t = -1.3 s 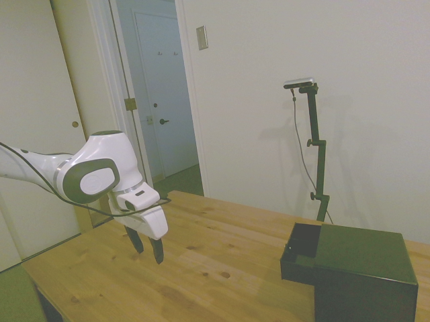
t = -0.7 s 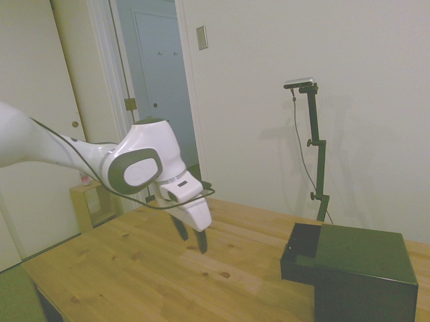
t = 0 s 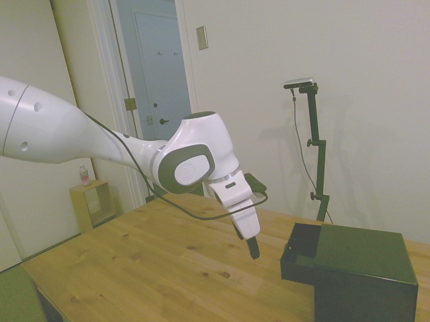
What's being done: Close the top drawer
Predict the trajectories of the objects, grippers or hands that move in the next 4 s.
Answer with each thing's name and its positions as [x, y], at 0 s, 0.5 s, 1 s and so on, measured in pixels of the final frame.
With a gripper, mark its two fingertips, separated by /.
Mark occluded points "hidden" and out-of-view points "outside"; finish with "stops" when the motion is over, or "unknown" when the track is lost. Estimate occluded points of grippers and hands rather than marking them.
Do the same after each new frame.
black top drawer: [304, 254] [304, 254] [304, 254] [307, 255] [310, 255] [315, 256] [329, 259] [336, 260] [336, 260]
gripper: [256, 255]/[244, 237] [259, 259]/[250, 243] [268, 255]/[265, 250] [272, 257]/[272, 256] [284, 262]/[284, 262] [293, 261]/[293, 261] [309, 266]/[309, 266] [311, 267]/[311, 267] [275, 253]/[275, 253]

